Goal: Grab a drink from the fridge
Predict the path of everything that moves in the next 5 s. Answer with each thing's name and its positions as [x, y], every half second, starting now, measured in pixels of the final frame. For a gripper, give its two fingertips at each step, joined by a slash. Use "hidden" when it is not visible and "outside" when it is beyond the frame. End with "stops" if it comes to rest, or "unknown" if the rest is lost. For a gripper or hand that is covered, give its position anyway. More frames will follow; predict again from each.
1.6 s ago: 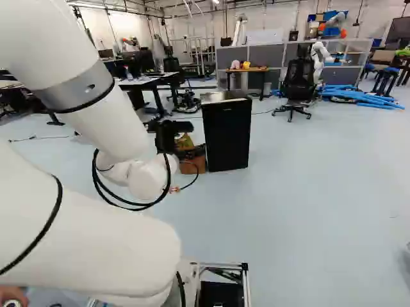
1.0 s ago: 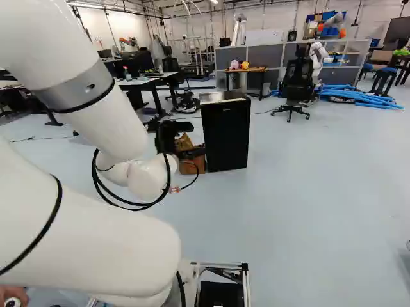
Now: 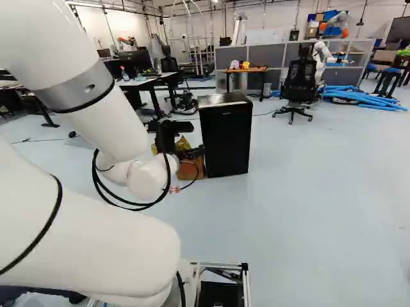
black mini fridge door: [226, 141] [225, 145] [225, 148] [221, 152] [220, 156] [223, 160] [226, 165] [227, 169] [226, 172] stops

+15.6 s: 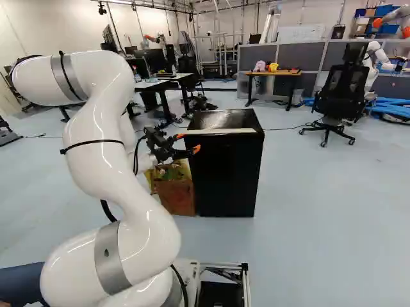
black mini fridge door: [225, 175] [225, 177] [225, 178] [225, 179] [225, 180] [225, 181] [226, 183] [227, 185] [229, 188] [231, 190] [234, 192]
black gripper with orange fingertips: [185, 134]/[201, 145] [187, 137]/[201, 148] [188, 139]/[201, 151] [188, 143]/[200, 155] [188, 146]/[200, 159] [189, 149]/[201, 163] [193, 151]/[201, 169] [197, 155]/[202, 177] [201, 162]/[200, 187] [205, 167]/[199, 194] [212, 170]/[201, 199]

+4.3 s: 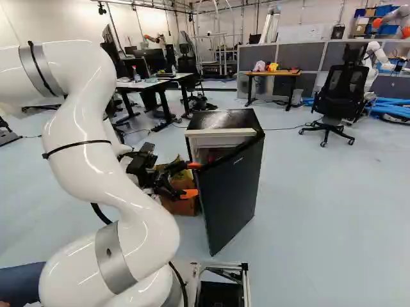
black mini fridge door: [230, 189] [233, 191] [236, 193] [239, 195] [243, 196] [248, 198] [257, 201] [267, 204] [276, 206] [283, 205] [286, 204]
black gripper with orange fingertips: [202, 166]/[199, 193] [209, 169]/[200, 197] [216, 171]/[202, 202] [226, 171]/[208, 200] [236, 171]/[216, 198] [249, 167]/[230, 193] [260, 165]/[241, 190] [271, 164]/[250, 189] [281, 164]/[258, 188] [289, 164]/[264, 187] [291, 162]/[270, 187]

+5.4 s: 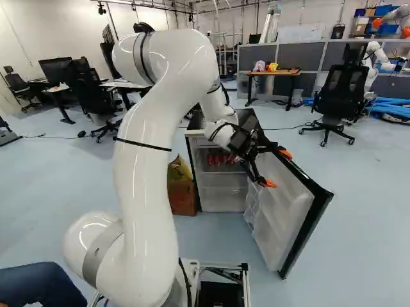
black gripper with orange fingertips: [293, 159]/[277, 186] [283, 152]/[279, 178] [274, 145]/[280, 170] [263, 140]/[278, 163] [246, 142]/[264, 160] [230, 144]/[251, 157] [215, 150]/[238, 158] [207, 156]/[231, 161] [203, 160]/[228, 165] [204, 163]/[228, 167] [205, 165]/[229, 168]

